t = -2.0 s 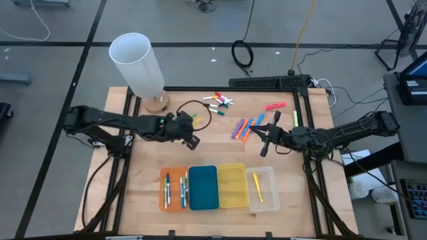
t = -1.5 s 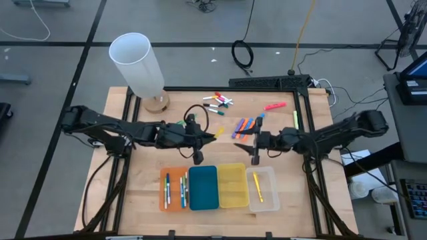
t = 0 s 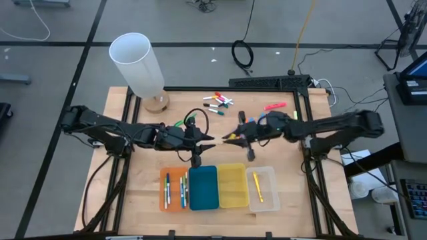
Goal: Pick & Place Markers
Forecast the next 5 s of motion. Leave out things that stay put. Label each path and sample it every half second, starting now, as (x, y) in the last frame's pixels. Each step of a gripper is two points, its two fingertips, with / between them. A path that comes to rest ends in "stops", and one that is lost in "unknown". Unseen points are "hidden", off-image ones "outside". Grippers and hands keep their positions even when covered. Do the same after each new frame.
yellow pen: (232, 137) (248, 160) (265, 183) (268, 187) stops
green pen: (185, 121) (185, 121) (185, 121) hidden hidden (185, 121) (185, 121) (184, 121) (191, 141) (195, 147) (196, 147)
robot's left gripper: (215, 138)/(216, 144) (214, 138)/(216, 145) (214, 138)/(216, 144) (202, 129)/(205, 134) (187, 119)/(193, 125) (177, 118)/(185, 125) (178, 126)/(184, 131) (180, 127)/(181, 128) (201, 120)/(201, 120) (195, 129)/(197, 131) (192, 138)/(200, 144)
robot's right gripper: (223, 141)/(223, 140) (261, 179)/(261, 178) (267, 187)/(261, 180) (267, 181)/(261, 169) (252, 163)/(249, 151) (251, 163)/(248, 152) (251, 163)/(248, 152) (251, 163)/(248, 152) (247, 146)/(248, 136) stops

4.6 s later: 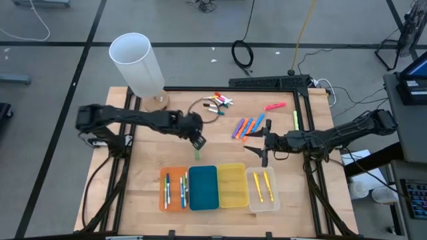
green pen: (196, 148) (197, 147) (194, 145) (194, 136) (207, 121) (216, 127) (216, 129) (218, 132) (244, 166) (258, 183) (258, 189)
robot's left gripper: (196, 132)/(200, 136) (191, 138)/(198, 143) (187, 136)/(191, 139) (192, 134)/(193, 135) (208, 118)/(209, 120) (219, 123)/(219, 126) (219, 125)/(219, 127) (219, 127)/(219, 132) (207, 123)/(209, 131) (204, 125)/(205, 131) (204, 124)/(205, 131)
robot's right gripper: (243, 145)/(245, 135) (243, 145)/(245, 135) (243, 145)/(245, 135) (244, 145)/(245, 135) (238, 142)/(240, 133) (226, 138)/(227, 127) (209, 138)/(209, 127) (208, 137)/(208, 136) (241, 170)/(241, 169) (256, 190)/(256, 188) (254, 190)/(252, 183)

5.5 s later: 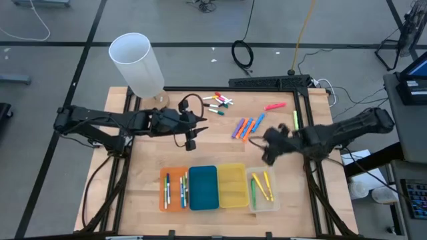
light green highlighter: (296, 121) (296, 121) (290, 119) (281, 116) (273, 114) (272, 115) (271, 114) (268, 107) (253, 122) (236, 140) (234, 142)
pink highlighter: (275, 106) (275, 106) (275, 103) (274, 99) (274, 95) stops
robot's left gripper: (207, 119)/(208, 126) (209, 110)/(211, 116) (207, 109)/(208, 114) (209, 118)/(209, 123) (212, 143)/(211, 148) (203, 132)/(202, 138) (203, 133)/(202, 138) (203, 133)/(202, 138) (208, 134)/(207, 139) (219, 138)/(218, 143) (224, 139)/(222, 153)
robot's right gripper: (260, 147)/(264, 141) (289, 128)/(289, 128) (302, 125)/(302, 125) (290, 121)/(290, 121) (269, 108)/(270, 107) (273, 117)/(277, 112) (274, 122)/(276, 120) (272, 110)/(274, 109) (248, 120)/(248, 119) (235, 145)/(234, 143) (233, 145)/(234, 143)

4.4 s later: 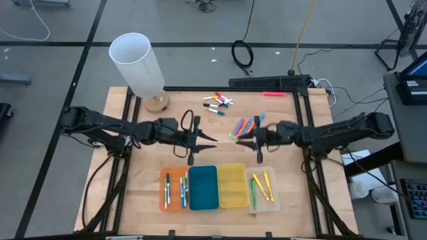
light green highlighter: (236, 139) (234, 142) (233, 144) (229, 144) (218, 142) (199, 169) (204, 187) (209, 192) stops
robot's left gripper: (218, 141)/(217, 146) (222, 137)/(221, 150) (232, 140)/(230, 153) (238, 139)/(238, 149) (226, 142)/(226, 145) (203, 171)/(204, 173) (201, 171)/(203, 180) (209, 152)/(211, 165) (209, 119)/(211, 138) (209, 115)/(212, 133) (210, 117)/(212, 134)
robot's right gripper: (236, 141)/(236, 139) (233, 145)/(234, 143) (233, 146)/(233, 144) (231, 147)/(231, 145) (232, 145)/(234, 137) (245, 133)/(248, 124) (245, 133)/(249, 124) (246, 119)/(251, 112) (265, 89)/(270, 86) (267, 95)/(272, 93) (272, 97)/(276, 93)

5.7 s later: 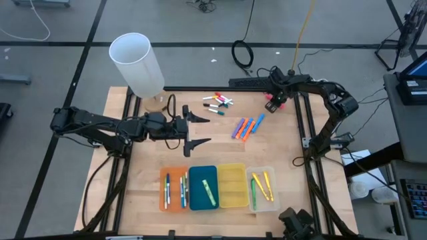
pink highlighter: (275, 101) (260, 92) (241, 123) (239, 131) (235, 136) (229, 139) (220, 150) (201, 179) (200, 182) (202, 185) (199, 186)
robot's left gripper: (210, 121)/(211, 138) (211, 120)/(212, 138) (210, 121)/(212, 137) (227, 131)/(226, 147) (245, 133)/(244, 149) (245, 138)/(245, 141) (227, 151)/(227, 154) (208, 179)/(208, 182) (210, 169)/(211, 180) (211, 139)/(213, 153) (208, 120)/(211, 136)
robot's right gripper: (276, 108)/(277, 106) (259, 95)/(260, 94) (239, 126)/(239, 124) (239, 141)/(239, 139) (234, 142)/(234, 140) (234, 142)/(233, 140) (235, 142)/(235, 134) (238, 142)/(238, 133) (237, 136)/(239, 128) (241, 124)/(245, 118) (259, 114)/(265, 111)

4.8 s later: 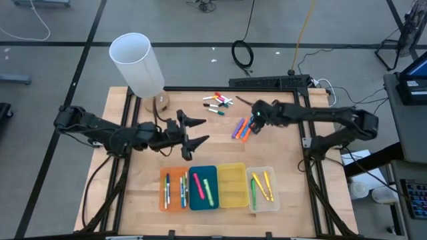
blue highlighter: (258, 123) (259, 124) (259, 126) (257, 127) (254, 129) (253, 127) (249, 126) (236, 139) (233, 142) (230, 144) (213, 166)
orange highlighter: (249, 131) (249, 131) (248, 131) (246, 135) (243, 138) (241, 141) (240, 142) (240, 142) (242, 142) stops
robot's left gripper: (207, 121)/(210, 136) (209, 123)/(212, 138) (209, 124)/(212, 137) (209, 124)/(212, 137) (209, 125)/(212, 137) (209, 124)/(212, 137) (211, 127)/(213, 139) (223, 130)/(225, 143) (240, 139)/(240, 151) (239, 147)/(239, 150) (222, 156)/(222, 158)
robot's right gripper: (255, 118)/(260, 114) (256, 117)/(262, 115) (260, 122)/(266, 119) (264, 134)/(269, 131) (264, 134)/(268, 131) (262, 128)/(263, 127) (245, 129)/(245, 128) (237, 142)/(237, 140) (231, 144)/(231, 142) (231, 147)/(231, 145) (237, 132)/(241, 125)

